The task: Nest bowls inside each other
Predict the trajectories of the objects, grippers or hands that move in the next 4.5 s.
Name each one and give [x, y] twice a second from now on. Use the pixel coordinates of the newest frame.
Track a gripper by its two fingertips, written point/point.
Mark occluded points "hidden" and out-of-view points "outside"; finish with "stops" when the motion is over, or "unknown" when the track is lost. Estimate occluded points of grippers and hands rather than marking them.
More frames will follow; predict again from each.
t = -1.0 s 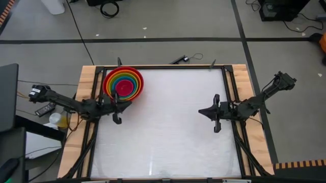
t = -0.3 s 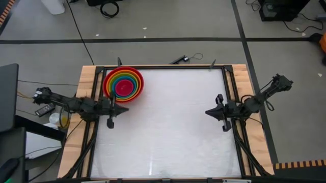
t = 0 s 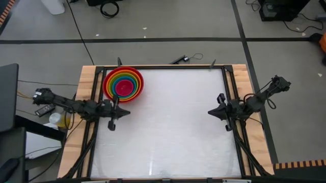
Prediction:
robot's left gripper: [130, 113]/[130, 113] [127, 107]/[127, 107] [128, 108]/[128, 108] [127, 105]/[127, 105] stops
robot's right gripper: [208, 113]/[208, 113] [213, 108]/[213, 108] [209, 110]/[209, 110] [205, 107]/[205, 107] [204, 105]/[204, 105] [204, 103]/[204, 103] stops

